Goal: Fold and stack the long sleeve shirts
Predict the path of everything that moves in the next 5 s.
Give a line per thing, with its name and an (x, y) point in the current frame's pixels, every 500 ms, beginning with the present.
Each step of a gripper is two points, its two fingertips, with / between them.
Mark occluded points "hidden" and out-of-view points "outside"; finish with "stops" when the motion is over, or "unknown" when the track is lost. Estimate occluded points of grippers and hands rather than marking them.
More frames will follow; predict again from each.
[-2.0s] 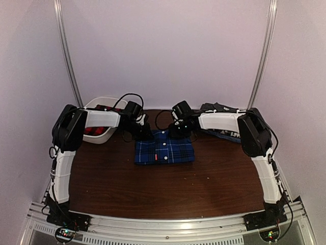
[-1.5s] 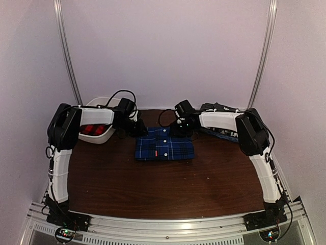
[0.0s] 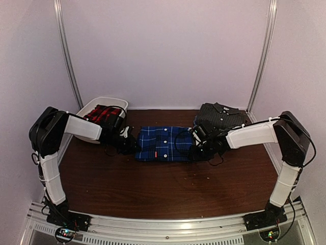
blue plaid shirt: (166, 143) (163, 150) (155, 165) (155, 165) (152, 165) (149, 165) (139, 161) (123, 152) (115, 147) (130, 150) (159, 179)
robot's left gripper: (137, 152)/(141, 150) (138, 157)/(138, 157) (123, 174)/(126, 173) (121, 172)/(127, 169) (125, 169)/(129, 167) (125, 168)/(125, 168) (112, 153)/(112, 153) (110, 130)/(110, 130) (113, 128)/(113, 128) (129, 137)/(130, 137) (176, 174)/(186, 175)
robot's right gripper: (189, 158)/(196, 157) (191, 162)/(191, 162) (187, 181)/(192, 180) (171, 160)/(175, 159) (173, 172)/(177, 172) (172, 168)/(176, 167) (161, 161)/(165, 160) (138, 164)/(141, 164) (126, 163)/(130, 163) (152, 131)/(159, 132) (199, 154)/(212, 157)

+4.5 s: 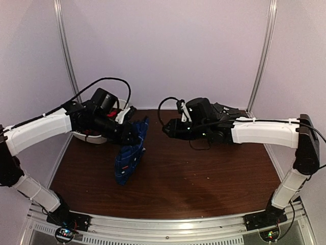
blue plaid shirt: (131, 151) (162, 181) (162, 182) (161, 181) (163, 175) (158, 173) (136, 169) (132, 168) stops
stack of folded dark shirts: (221, 122) (221, 122) (221, 122) (221, 122) (221, 122) (221, 122) (221, 122) (221, 122) (221, 122) (222, 121) (216, 129)
robot's left gripper: (139, 143)/(140, 143) (172, 167)/(181, 167) (129, 156)/(138, 156) (131, 169)/(139, 169) (131, 176)/(137, 175) (134, 176)/(134, 176) (107, 169)/(107, 169) (100, 161)/(107, 159) (101, 151)/(108, 148) (103, 151)/(110, 148) (105, 150)/(112, 147)
robot's right gripper: (163, 130)/(171, 131) (199, 159)/(212, 162) (192, 188)/(202, 189) (195, 186)/(198, 187) (193, 167)/(195, 167) (190, 157)/(198, 157) (201, 140)/(211, 140) (196, 128)/(205, 128) (190, 126)/(197, 126) (194, 126)/(200, 126) (199, 129)/(199, 129)

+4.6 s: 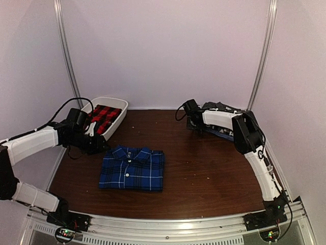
blue plaid shirt: (132, 168) (132, 168) (132, 168) (132, 168) (132, 168) (132, 168) (131, 167) (129, 162) (131, 142) (161, 120) (191, 125)
stack of folded dark shirts: (223, 121) (214, 132) (205, 142) (198, 148) stops
robot's left gripper: (103, 151)/(110, 148) (106, 150)/(113, 148) (105, 159)/(111, 157) (101, 164)/(108, 161) (97, 169)/(106, 164) (99, 172)/(108, 168) (105, 171)/(108, 169) (106, 162)/(106, 162) (107, 135)/(107, 135) (136, 117)/(136, 117) (169, 123)/(169, 123)
robot's right gripper: (196, 125)/(200, 125) (201, 134)/(201, 134) (188, 159)/(188, 159) (171, 168)/(176, 168) (156, 173)/(166, 173) (154, 174)/(165, 174) (153, 169)/(159, 170) (152, 165)/(153, 165) (151, 140)/(151, 140) (184, 111)/(184, 111) (217, 122)/(217, 123)

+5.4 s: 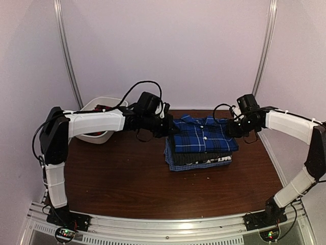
blue plaid shirt: (203, 135) (201, 142) (200, 142) (200, 142) (200, 140) (197, 131) (194, 113) (193, 109) stops
stack of folded dark shirts: (198, 148) (198, 148) (198, 148) (198, 148) (198, 146) (195, 138) (192, 122) (192, 119) stops
robot's left gripper: (178, 131)/(178, 131) (169, 148)/(177, 145) (155, 125)/(172, 119) (134, 124)/(151, 118) (125, 123)/(143, 117) (120, 123)/(137, 117) (116, 122)/(133, 116) (118, 123)/(134, 118) (118, 125)/(134, 121) (112, 124)/(128, 122) (105, 124)/(122, 123)
robot's right gripper: (227, 133)/(227, 133) (228, 135)/(239, 136) (212, 141)/(231, 141) (200, 173)/(219, 171) (193, 176)/(213, 174) (188, 155)/(206, 156) (185, 135)/(202, 136) (185, 131)/(201, 132) (193, 123)/(210, 125) (214, 116)/(232, 119) (241, 111)/(258, 116)

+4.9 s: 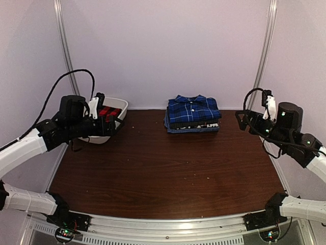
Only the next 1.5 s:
robot's left gripper: (107, 124)/(123, 123) (100, 124)/(117, 124) (99, 124)/(116, 124) (99, 128)/(116, 128)
robot's right gripper: (236, 113)/(253, 117) (245, 114)/(261, 118) (245, 116)/(262, 120) (241, 120)/(259, 123)

